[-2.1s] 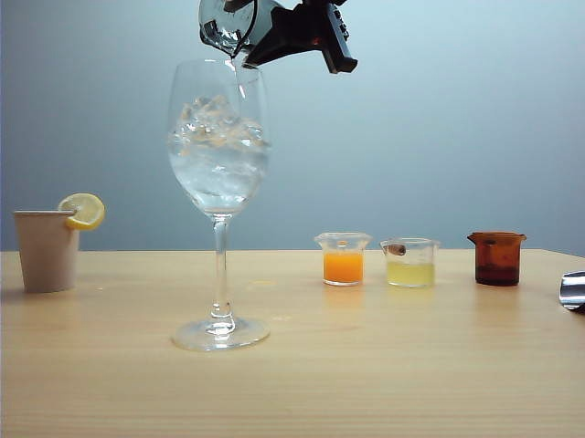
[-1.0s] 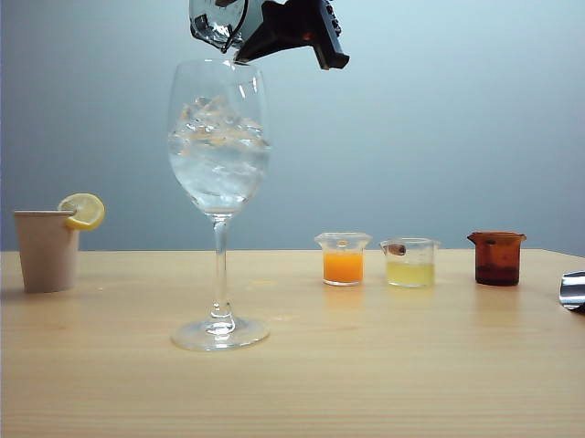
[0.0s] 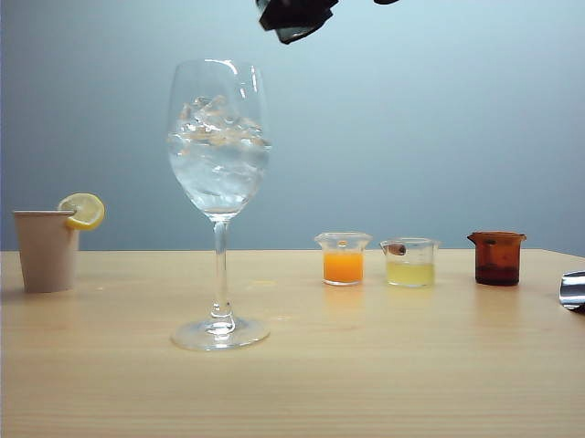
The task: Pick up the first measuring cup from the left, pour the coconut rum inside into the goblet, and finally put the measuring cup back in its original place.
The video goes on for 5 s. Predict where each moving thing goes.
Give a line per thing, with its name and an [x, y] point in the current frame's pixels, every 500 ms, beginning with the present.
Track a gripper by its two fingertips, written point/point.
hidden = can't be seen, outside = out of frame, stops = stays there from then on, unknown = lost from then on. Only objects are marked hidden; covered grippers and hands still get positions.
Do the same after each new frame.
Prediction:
smoky gray measuring cup: [290, 11] [284, 56] [284, 131] [274, 172] [266, 201] [260, 206] [259, 205] [251, 223] [254, 237] [256, 244] [260, 242]
robot's right gripper: [269, 21]/[293, 7] [260, 71]/[285, 71] [262, 138]/[286, 136] [253, 180]/[278, 177] [240, 207]/[266, 203] [236, 216]/[263, 212] [234, 211]/[263, 207] [228, 226]/[258, 223] [230, 244]/[259, 239] [232, 251]/[262, 247] [234, 249]/[265, 246]

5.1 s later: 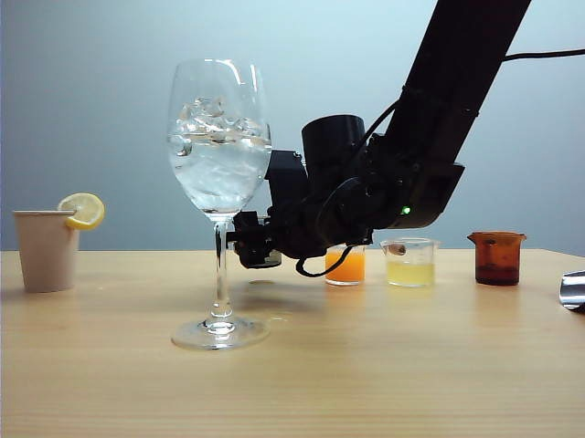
smoky gray measuring cup: [261, 242] [262, 243] [259, 243] [255, 252] [254, 258] stops
robot's right gripper: [238, 248]/[268, 246] [240, 250]/[270, 247] [234, 250]/[269, 248] [231, 251]/[271, 248] [232, 254]/[272, 251] [233, 260]/[274, 256] [237, 245]/[278, 242] [253, 225]/[285, 224] [286, 166]/[305, 167] [386, 62]/[387, 63] [516, 24]/[517, 24]

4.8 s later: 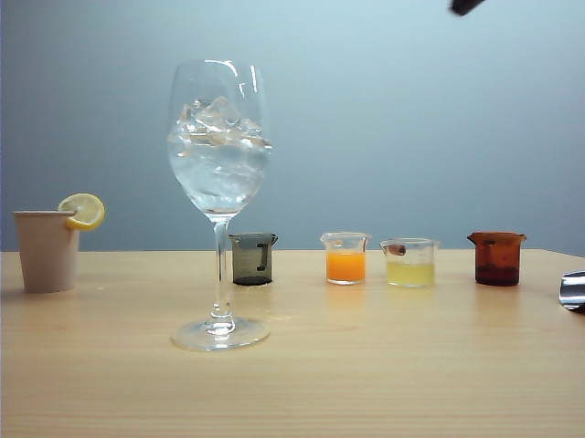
robot's right gripper: [464, 6]/[465, 7] [516, 41]/[517, 42] [535, 73]/[536, 73] [541, 98]/[542, 98] [540, 98]/[542, 98] [540, 98]/[542, 98] [540, 98]/[542, 98] [540, 98]/[542, 98] outside outside outside

